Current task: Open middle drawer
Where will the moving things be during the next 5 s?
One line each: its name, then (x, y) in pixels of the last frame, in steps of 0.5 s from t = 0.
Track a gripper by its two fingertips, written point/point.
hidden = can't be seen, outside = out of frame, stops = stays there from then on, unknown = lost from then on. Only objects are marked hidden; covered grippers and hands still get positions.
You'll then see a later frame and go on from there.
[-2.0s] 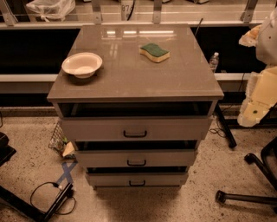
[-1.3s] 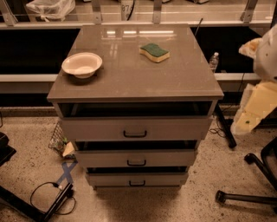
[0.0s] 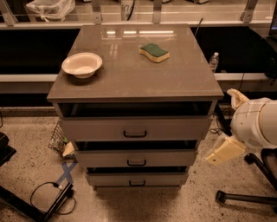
robot gripper: (208, 161)/(228, 91) (193, 172)/(213, 107) (178, 184)/(198, 123) (173, 193)/(190, 138) (173, 194)/(188, 146) (168, 193)/(183, 146) (160, 192)/(173, 147) (153, 189)/(164, 146) (150, 183)/(160, 146) (149, 177)/(157, 149) (151, 171)/(154, 155)

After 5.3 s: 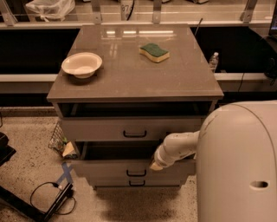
gray drawer with black handle: (136, 160) (136, 163) (136, 164) (136, 164) (136, 166) (136, 167) (136, 168) (136, 168) (136, 170) (136, 171) (136, 172)
robot gripper: (152, 167)/(153, 159) (154, 173)/(155, 164) (155, 175)/(156, 165) (155, 175)/(156, 166) (156, 179)/(158, 168) (157, 182)/(157, 171) (157, 183)/(157, 173) (157, 184)/(157, 173) (158, 186)/(158, 176) (157, 189)/(157, 179) (157, 191)/(157, 181)

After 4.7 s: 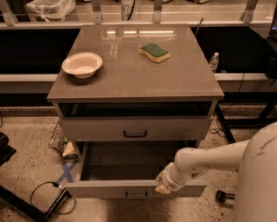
robot gripper: (157, 190)/(157, 180) (157, 192)/(157, 182) (158, 198)/(159, 179) (158, 202)/(162, 173) (158, 198)/(163, 166) (159, 193)/(163, 159) (161, 179)/(163, 160) (166, 168)/(166, 163) (165, 168)/(165, 163) (164, 168)/(164, 163) (163, 171)/(163, 166)

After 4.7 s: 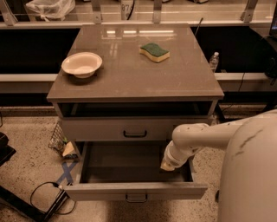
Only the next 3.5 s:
gray drawer with black handle: (136, 173) (136, 173) (136, 174) (136, 177) (136, 181) (136, 185) stops
robot gripper: (163, 168)/(163, 163) (162, 173)/(163, 167) (162, 179)/(162, 173) (161, 185)/(161, 180) (160, 193)/(160, 188) (159, 199)/(160, 194) (159, 202)/(160, 192) (159, 204)/(161, 189)

